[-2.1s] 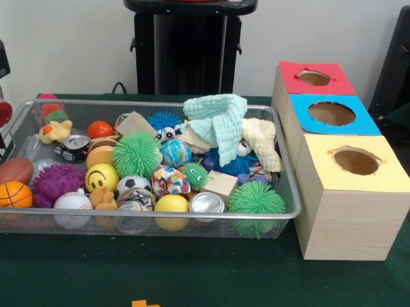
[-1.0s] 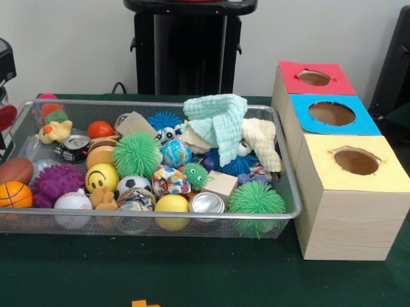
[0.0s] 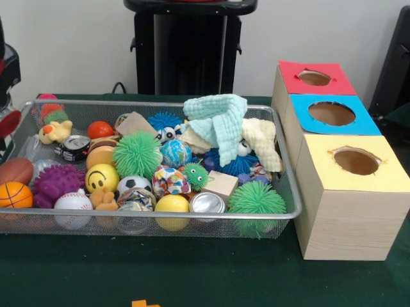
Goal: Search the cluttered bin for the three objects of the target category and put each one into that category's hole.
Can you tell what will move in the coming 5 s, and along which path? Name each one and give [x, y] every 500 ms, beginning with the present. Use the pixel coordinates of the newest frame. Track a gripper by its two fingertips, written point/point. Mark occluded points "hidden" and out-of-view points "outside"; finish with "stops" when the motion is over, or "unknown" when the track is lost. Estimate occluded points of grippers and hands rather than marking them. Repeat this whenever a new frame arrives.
gripper: outside outside outside outside outside outside outside outside outside [8, 163]/[8, 163] [21, 175]/[21, 175]

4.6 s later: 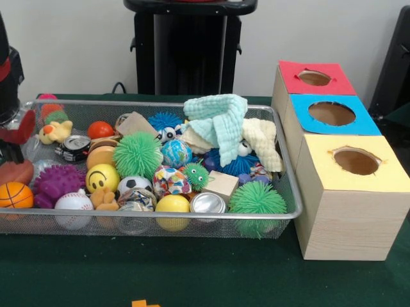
purple spiky toy: [58, 186] [59, 186] [64, 188] [63, 189] [58, 189] [56, 189] [57, 191] [57, 193] [58, 189] [60, 180] [61, 174]
small orange basketball: [14, 199] [14, 199] [19, 199] [20, 199] [12, 198] [10, 199] [8, 200] [7, 199] [8, 194] [11, 184] [17, 176]
brown toy football: [13, 175] [12, 175] [13, 175] [13, 175] [10, 174] hidden hidden hidden hidden [12, 162] [15, 153]
white baseball: [73, 210] [74, 210] [81, 211] [81, 212] [78, 211] [78, 211] [80, 211] [88, 211] [88, 210] [85, 208] [79, 207]
gripper: [8, 163]/[8, 163] [21, 175]/[21, 175] [55, 198]/[55, 198] [49, 205]/[49, 205] [37, 211]/[37, 211] [35, 215]/[35, 215] [38, 219]/[34, 218] [53, 223]/[31, 219] [53, 215]/[31, 212] [53, 187]/[33, 184] [54, 177]/[35, 174]

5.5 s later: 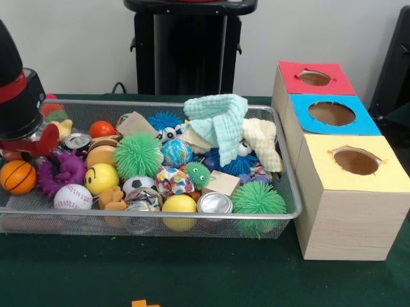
purple spiky toy: [61, 175] [61, 177] [60, 177] [58, 174] [46, 149] [33, 118] [25, 91] [25, 91] [25, 103] [47, 124] [90, 133]
small orange basketball: [18, 177] [18, 182] [18, 184] [17, 182] [13, 170] [21, 174] [37, 190] [42, 199] stops
brown toy football: [16, 154] [16, 158] [16, 161] [18, 159] [19, 146] [21, 148] [26, 163] [13, 189] [12, 193] stops
white baseball: [73, 202] [74, 203] [76, 203] [73, 202] [73, 200] [76, 202] [80, 206] stops
crushed clear plastic bottle: hidden [53, 160] [54, 159] [52, 159] [51, 161] [49, 162] [45, 162] [45, 168] stops
gripper: [54, 179]/[35, 177] [50, 185]/[39, 184] [42, 189]/[42, 189] [42, 184]/[42, 184] [28, 157]/[28, 157] [11, 120]/[11, 120] [11, 90]/[11, 90] [13, 84]/[13, 84] [12, 102]/[12, 102] [41, 127]/[41, 127] [97, 136]/[97, 136]

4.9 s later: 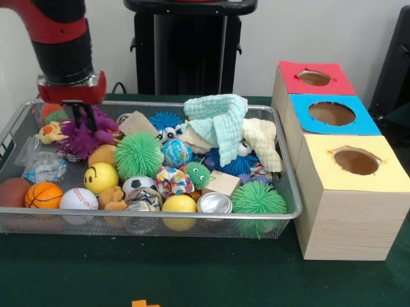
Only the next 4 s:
purple spiky toy: [88, 133] [100, 134] [114, 122] [113, 114] [104, 111] [103, 117] [104, 119] [104, 119] [107, 120]
crushed clear plastic bottle: [45, 168] [45, 168] [44, 168] [41, 169] [40, 169] stops
crushed black can: [75, 149] [75, 149] [74, 149] [69, 150] [65, 150] stops
red ball: hidden hidden [98, 133] [95, 133] [85, 133] [72, 132] [71, 131] [73, 131] [75, 131]
yellow plush duck: [55, 132] [55, 132] [55, 132] [55, 132] [55, 132] [48, 125] stops
gripper: [83, 134]/[83, 134] [113, 141]/[113, 141] [137, 133]/[137, 133] [120, 114]/[120, 114] [91, 108]/[91, 108] [88, 117]/[88, 117] [90, 119]/[90, 119] [91, 119]/[91, 119] [94, 119]/[94, 119]

